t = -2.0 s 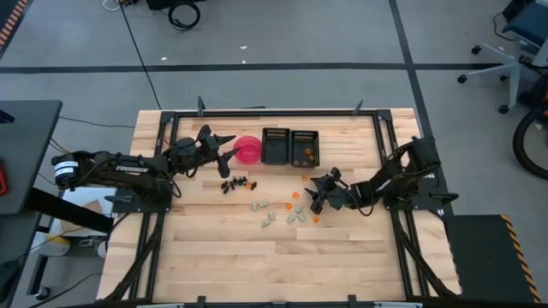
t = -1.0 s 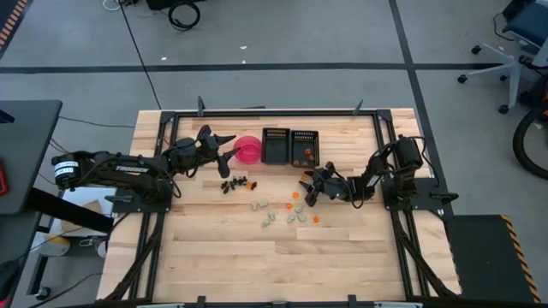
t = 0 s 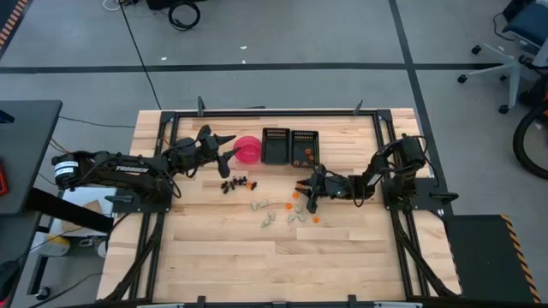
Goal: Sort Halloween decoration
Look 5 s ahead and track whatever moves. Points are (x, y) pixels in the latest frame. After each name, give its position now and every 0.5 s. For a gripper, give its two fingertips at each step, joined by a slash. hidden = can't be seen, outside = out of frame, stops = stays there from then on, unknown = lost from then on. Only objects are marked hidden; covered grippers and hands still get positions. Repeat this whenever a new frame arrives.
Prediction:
small orange pumpkin: (301, 186) (305, 172) (309, 159) stops
small orange pumpkin: (295, 195) (295, 195) (295, 195) (295, 195) (295, 195) (295, 195) (295, 195) (296, 195) (297, 192) (299, 183) (302, 172)
robot's right gripper: (295, 188)/(297, 183) (300, 167)/(304, 162) (304, 157)/(308, 153) (304, 157)/(308, 153) (303, 155)/(308, 149) (295, 185)/(296, 176) (296, 194)/(298, 181) (290, 199)/(292, 187) (292, 198)/(293, 191) (293, 195)/(293, 189) (299, 162)/(303, 157)

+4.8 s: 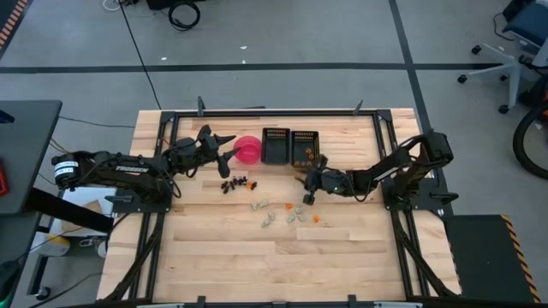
small orange pumpkin: (301, 178) (304, 162) (305, 148) (298, 145) stops
pale ghost figurine: (298, 210) (298, 210) (298, 210) (298, 210) (298, 210) (298, 210) (298, 210) (298, 209) (295, 201) (287, 184) (279, 164)
pale ghost figurine: (301, 217) (301, 217) (301, 217) (301, 217) (301, 217) (301, 217) (302, 218) (304, 222) (308, 227) stops
robot's right gripper: (294, 177)/(296, 172) (301, 156)/(304, 151) (299, 157)/(304, 151) (289, 181)/(290, 171) (290, 199)/(289, 187) (294, 209)/(294, 197) (297, 213)/(296, 201) (297, 213)/(297, 202) (297, 209)/(297, 204) (287, 190)/(288, 185) (274, 166)/(275, 161)

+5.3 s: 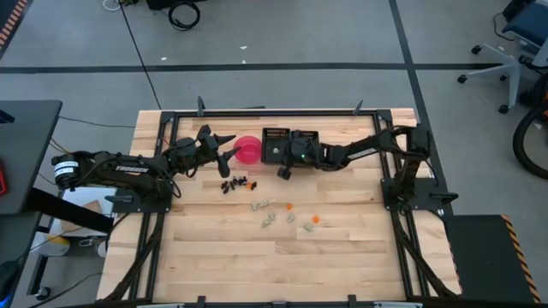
pale ghost figurine: (290, 218) (290, 218) (290, 218) (290, 218) (290, 218) (290, 217) (286, 209) (280, 182) (276, 157) (268, 152) (268, 152)
robot's right gripper: (273, 154)/(276, 149) (271, 159)/(274, 151) (281, 210)/(280, 201) (286, 221)/(285, 213) (290, 223)/(289, 214) (289, 221)/(289, 216) (285, 214)/(284, 209) (276, 174)/(277, 169) (275, 158)/(278, 152) (271, 168)/(272, 160) (273, 207)/(272, 196)

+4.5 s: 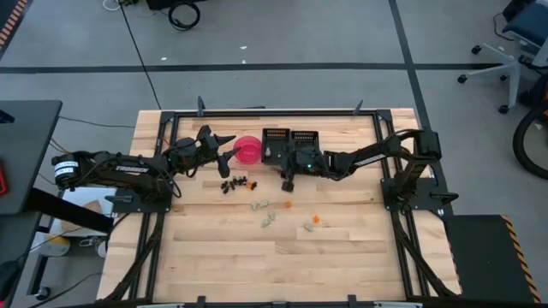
pale ghost figurine: (265, 223) (265, 223) (265, 223) (265, 223) (265, 223) (265, 223) (267, 204) (272, 158) (273, 152) stops
robot's right gripper: (271, 168)/(272, 160) (273, 207)/(272, 196) (271, 220)/(268, 206) (264, 227)/(260, 213) (265, 228)/(262, 218) (265, 225)/(264, 220) (266, 206)/(266, 201) (273, 160)/(275, 155) (274, 155)/(277, 149) (266, 170)/(267, 163) (264, 196)/(264, 186)

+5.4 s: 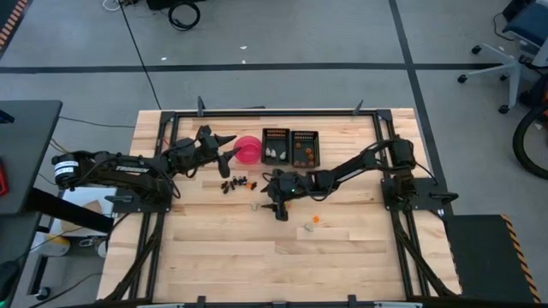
pale ghost figurine: (263, 204) (263, 204) (264, 201) (267, 181) (270, 163) hidden hidden hidden (283, 159) stops
robot's right gripper: (261, 207)/(261, 192) (264, 208)/(263, 197) (265, 205)/(264, 199) (265, 189)/(266, 183) (274, 159)/(277, 154) (275, 160)/(279, 153) (270, 168)/(273, 160) (279, 208)/(278, 201) (286, 209)/(286, 200) (288, 208)/(288, 199) (288, 205)/(288, 200)

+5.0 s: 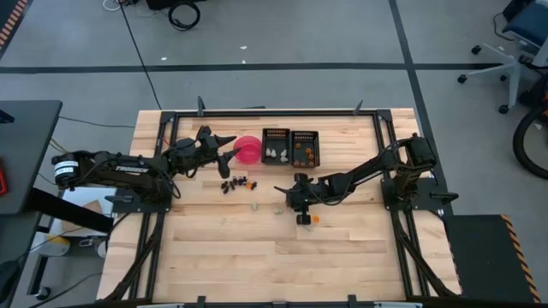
robot's right gripper: (288, 205)/(288, 200) (290, 189)/(291, 183) (297, 161)/(300, 156) (301, 160)/(305, 155) (301, 160)/(305, 153) (296, 195)/(295, 186) (307, 215)/(306, 206) (311, 220)/(312, 211) (315, 222)/(315, 211) stops

